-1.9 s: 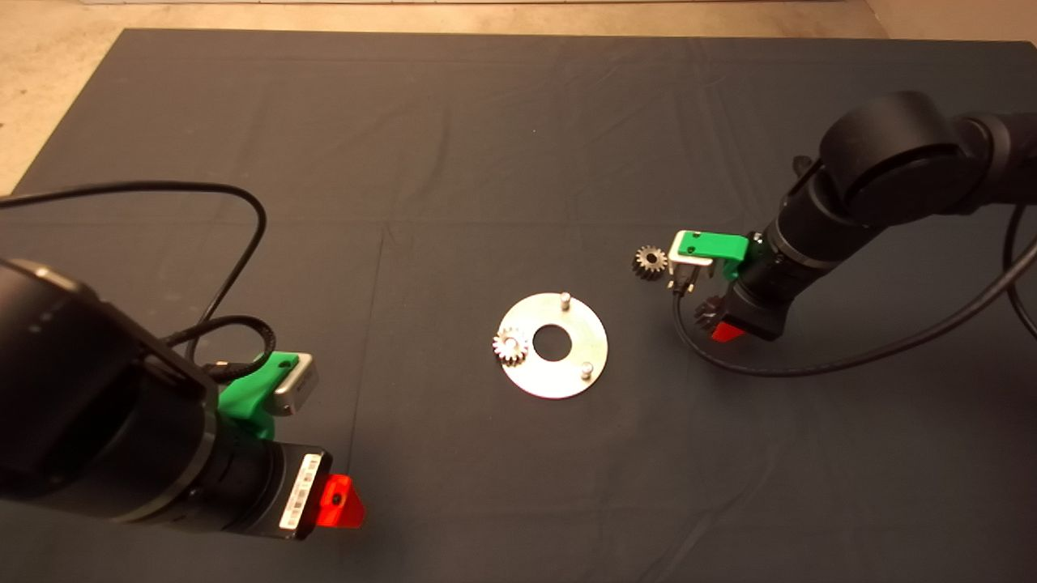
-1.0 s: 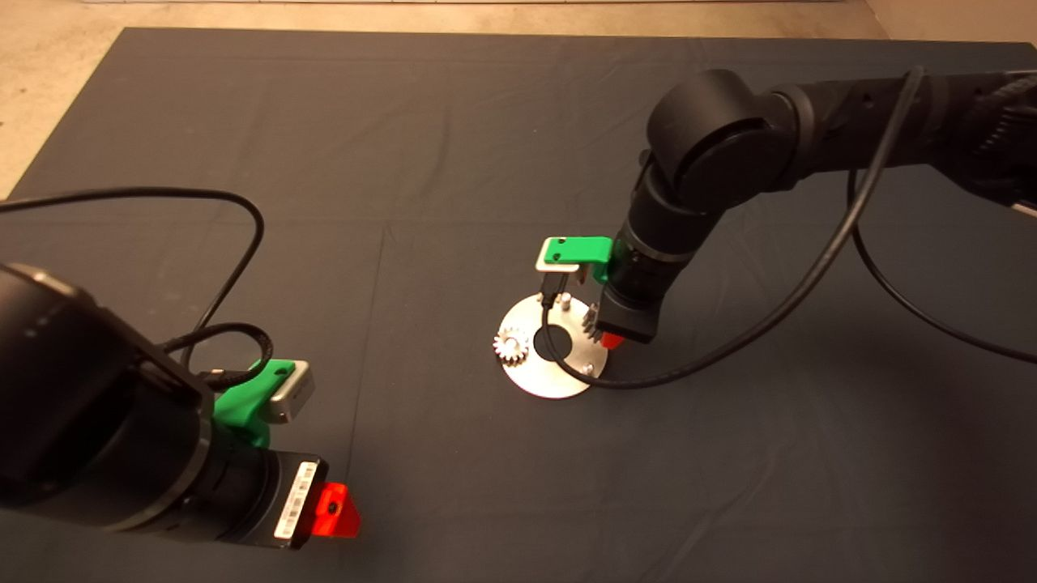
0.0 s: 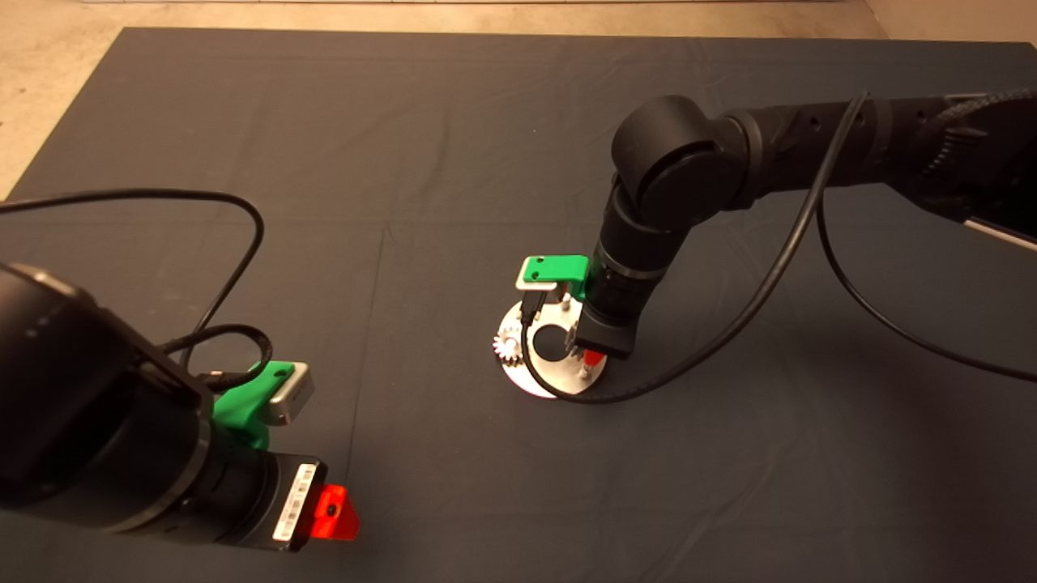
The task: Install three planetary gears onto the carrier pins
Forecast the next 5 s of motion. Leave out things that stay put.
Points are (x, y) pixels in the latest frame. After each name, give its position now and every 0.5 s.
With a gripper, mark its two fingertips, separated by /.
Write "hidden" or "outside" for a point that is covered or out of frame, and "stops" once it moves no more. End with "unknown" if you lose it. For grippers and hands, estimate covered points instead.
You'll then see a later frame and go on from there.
small steel gear: (585, 342) (586, 360) (598, 360) (599, 368) (595, 358) (593, 360) (592, 366) stops
robot's right gripper: (589, 361)/(595, 335) (590, 377)/(595, 351) (603, 377)/(607, 351) (608, 388)/(611, 361) (602, 375)/(606, 348) (600, 378)/(603, 351) (598, 383)/(602, 356) (596, 383)/(600, 357) (592, 381)/(596, 355) stops

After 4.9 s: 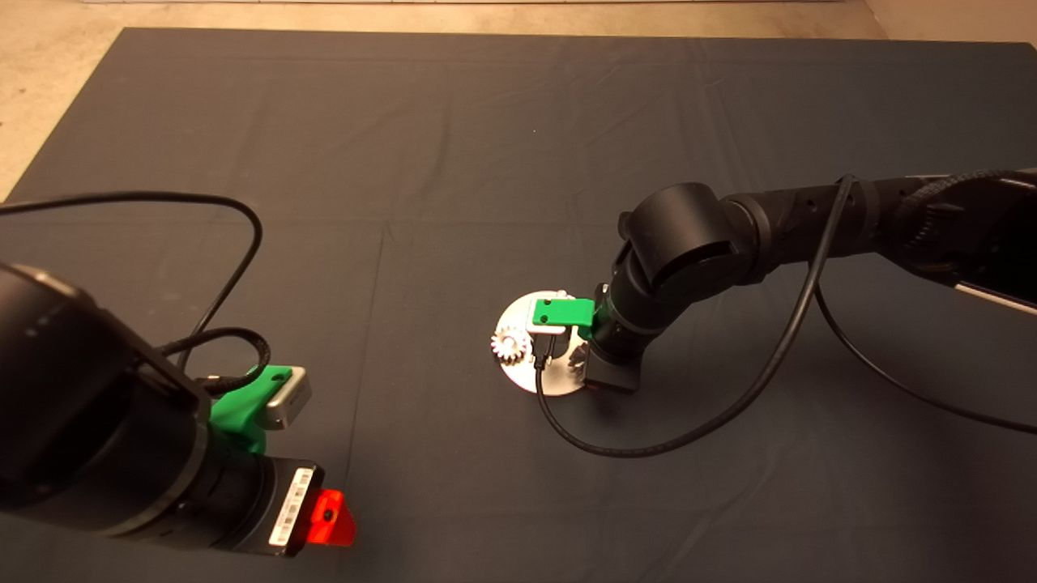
robot's right gripper: (589, 377)/(593, 351) (588, 379)/(591, 351) (585, 382)/(589, 352) (593, 393)/(597, 351) (643, 391)/(649, 342) (653, 363)/(670, 314) (660, 302)/(689, 254) (664, 274)/(701, 235) (644, 282)/(684, 251) (643, 284)/(684, 256) (643, 287)/(685, 260)

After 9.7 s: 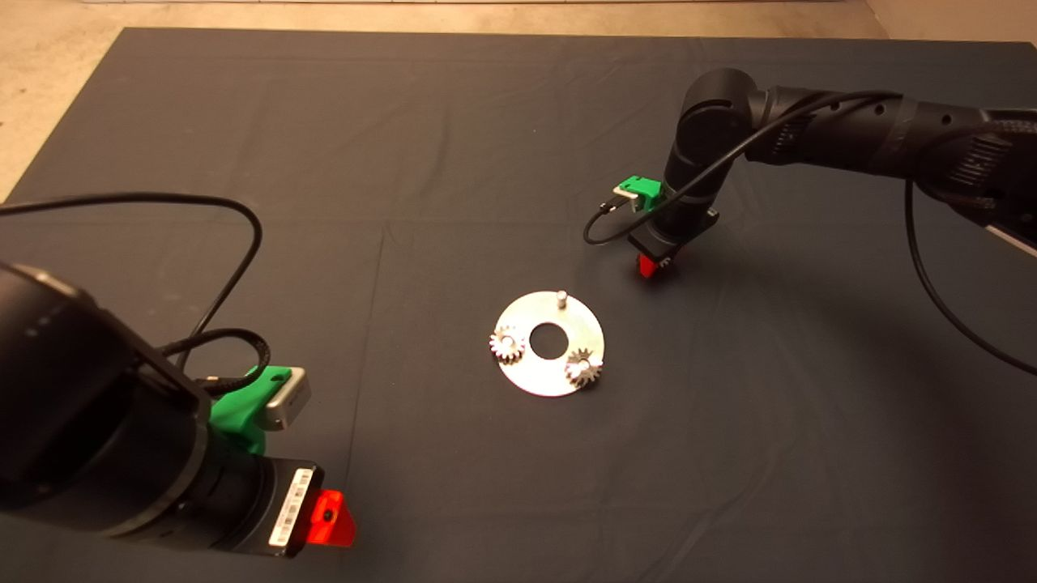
small steel gear: (655, 259) (655, 259) (655, 258) (648, 247) (607, 236) (575, 230) (570, 237) (566, 251) (560, 274) (559, 281) (559, 283)
robot's right gripper: (650, 273)/(671, 259) (649, 272)/(668, 259) (650, 271)/(668, 260) (646, 260)/(664, 248) (599, 250)/(617, 235) (569, 247)/(587, 232) (564, 254)/(583, 239) (561, 270)/(578, 254) (559, 288)/(571, 269) stops

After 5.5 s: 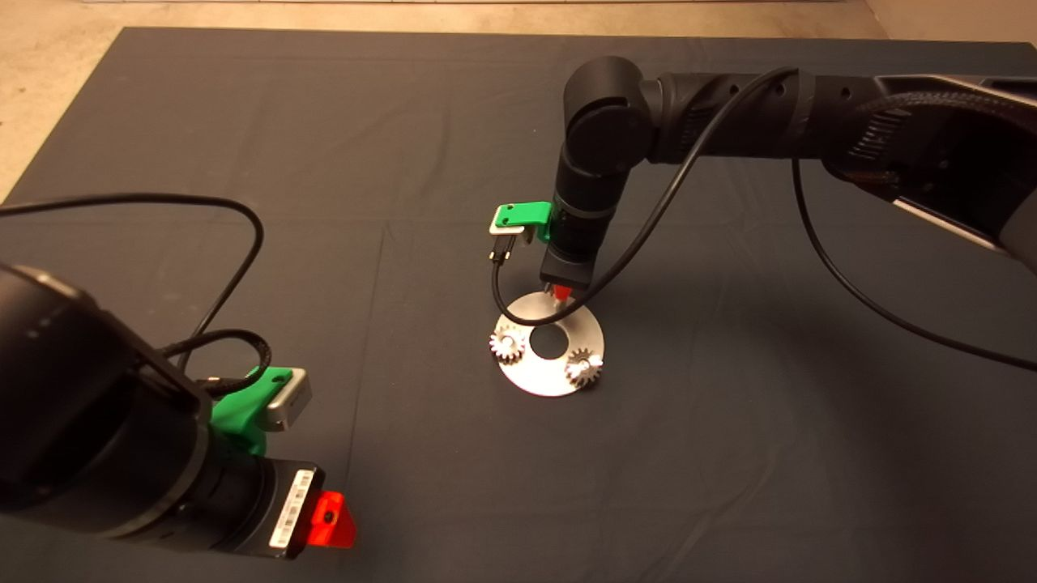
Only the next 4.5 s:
robot's right gripper: (561, 293)/(567, 271) (560, 302)/(566, 280) (567, 305)/(572, 283) (569, 307)/(574, 285) (569, 309)/(574, 287) (567, 310)/(571, 287) (567, 310)/(571, 286) (568, 312)/(572, 287) (576, 317)/(581, 284) (640, 303)/(645, 262)

